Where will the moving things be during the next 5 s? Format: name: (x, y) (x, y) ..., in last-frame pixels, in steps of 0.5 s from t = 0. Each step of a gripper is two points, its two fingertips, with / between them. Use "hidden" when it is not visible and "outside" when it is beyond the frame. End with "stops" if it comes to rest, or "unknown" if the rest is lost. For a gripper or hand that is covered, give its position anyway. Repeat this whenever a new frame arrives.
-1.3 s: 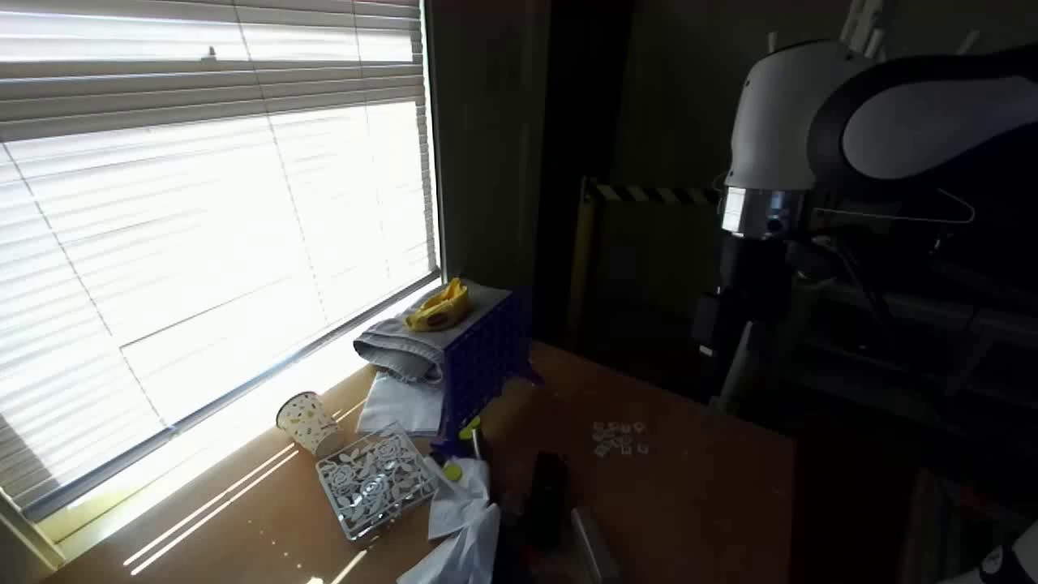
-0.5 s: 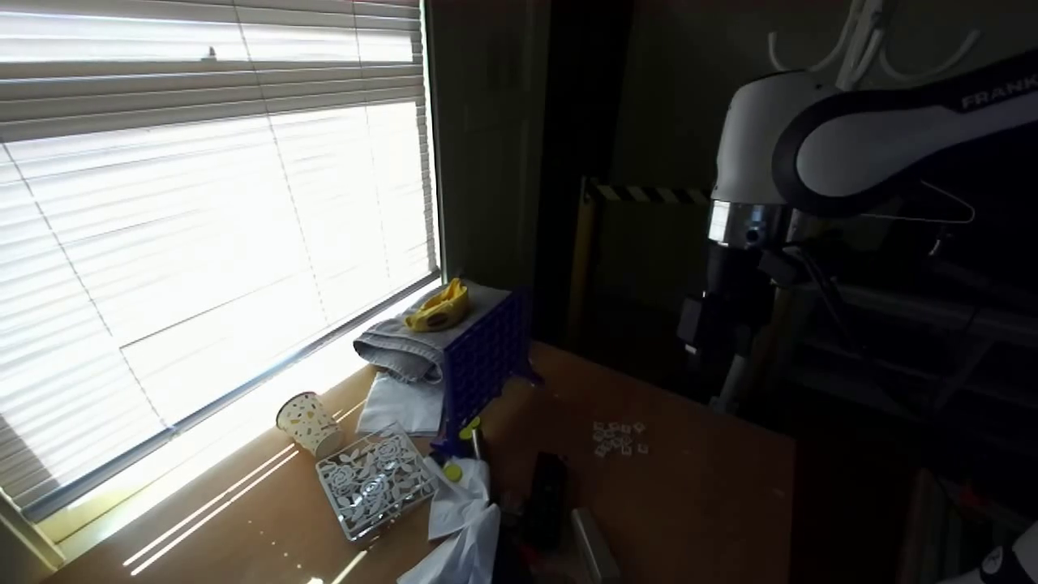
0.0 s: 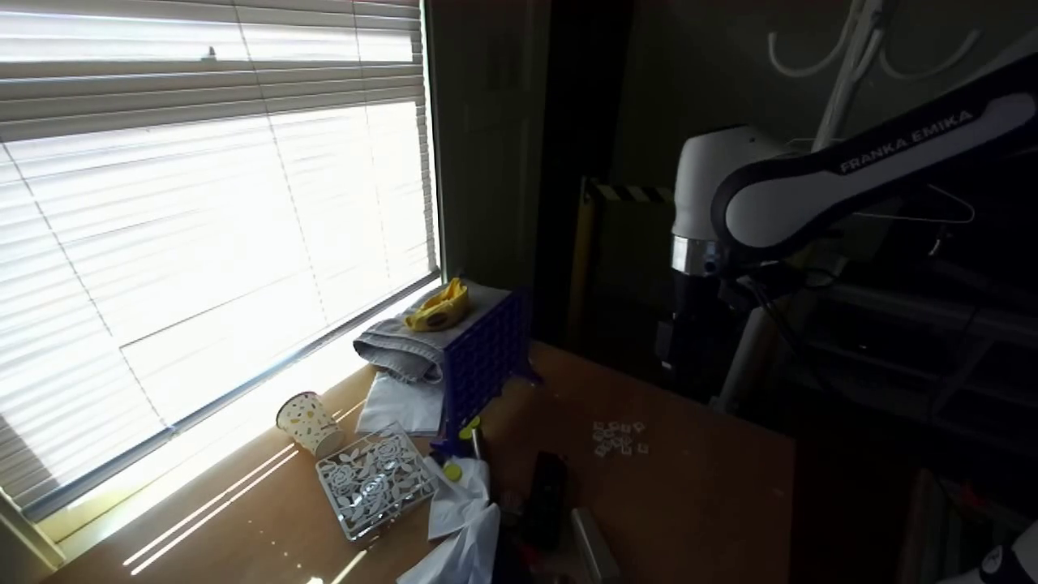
gripper: (707, 361)/(671, 378) (663, 371)/(634, 396) (639, 379)/(611, 404) (633, 368)/(603, 386) (632, 387)/(604, 404) (616, 414)/(603, 425) (602, 440)/(602, 440) (600, 448)/(600, 449) (604, 452)/(604, 453) (599, 450)/(599, 450) (596, 449)/(596, 449)

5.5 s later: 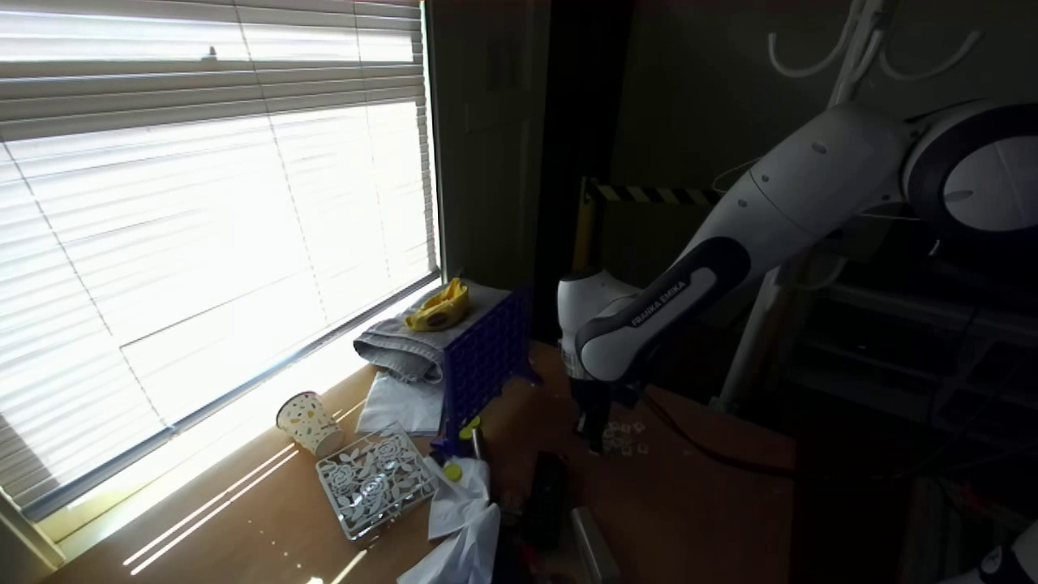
gripper: (595, 450)/(595, 450) (589, 446)/(589, 446) (583, 443)/(583, 443) (579, 441)/(579, 441) (572, 438)/(572, 438) (599, 443)/(599, 444) (619, 445)/(619, 445) (621, 443)/(621, 443) (616, 446)/(616, 446) (608, 445)/(608, 445) (603, 444)/(603, 444)

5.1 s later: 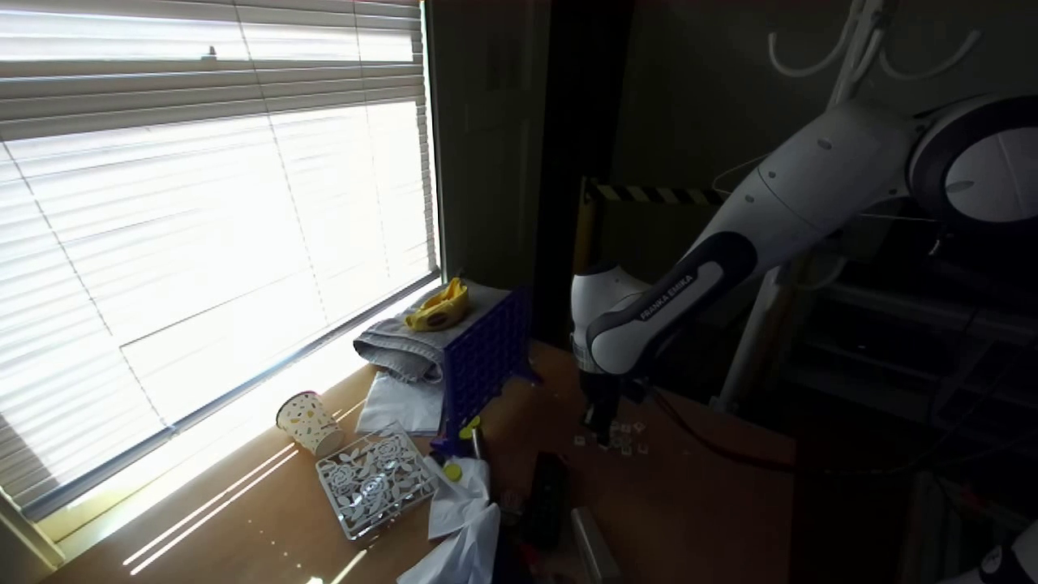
gripper: (602, 443)/(602, 443) (604, 439)/(604, 439) (611, 431)/(611, 431) (608, 429)/(608, 430) (622, 441)/(621, 441) (629, 445)/(629, 445) (629, 447)/(629, 447) (630, 453)/(630, 453) (628, 454)/(628, 454) (621, 455)/(621, 455) (617, 457)/(617, 457)

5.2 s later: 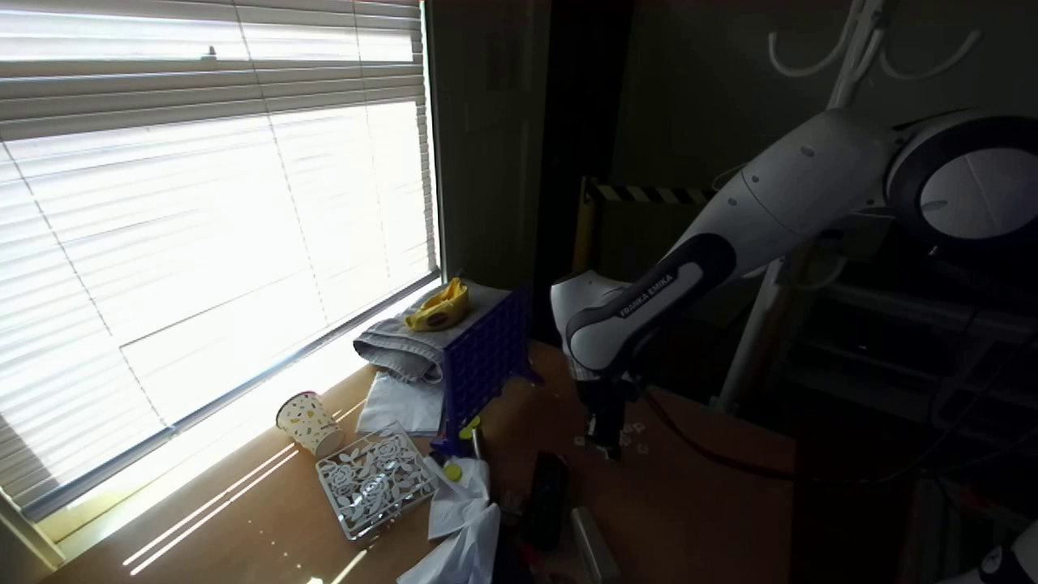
small white letter tile: (608, 453) (602, 453) (600, 448) (599, 442) (601, 434) (599, 430) (594, 431) stops
gripper: (614, 457)/(614, 458) (608, 456)/(607, 456) (601, 451)/(600, 451) (603, 445)/(603, 445) (609, 434)/(609, 434) (606, 430)/(606, 431) (600, 430)/(600, 431) stops

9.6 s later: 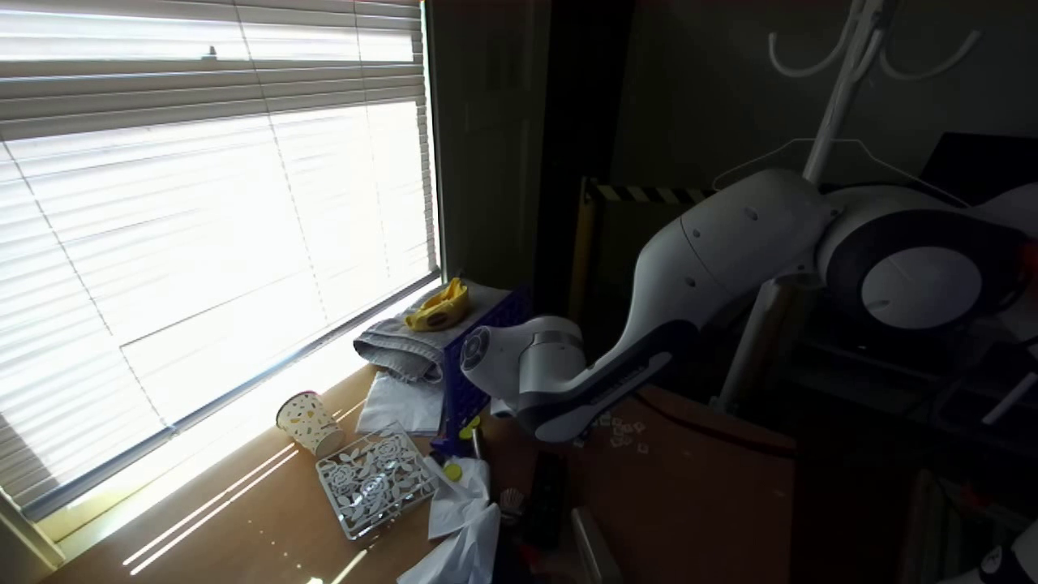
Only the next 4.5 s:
gripper: (586, 430)/(586, 430) (586, 430)/(586, 431) (593, 434)/(593, 435) (593, 432)/(593, 432) (597, 432)/(597, 433) (604, 435)/(604, 435) (627, 433)/(627, 434) (637, 438)/(637, 438) (640, 444)/(640, 445) (642, 447)/(642, 447)

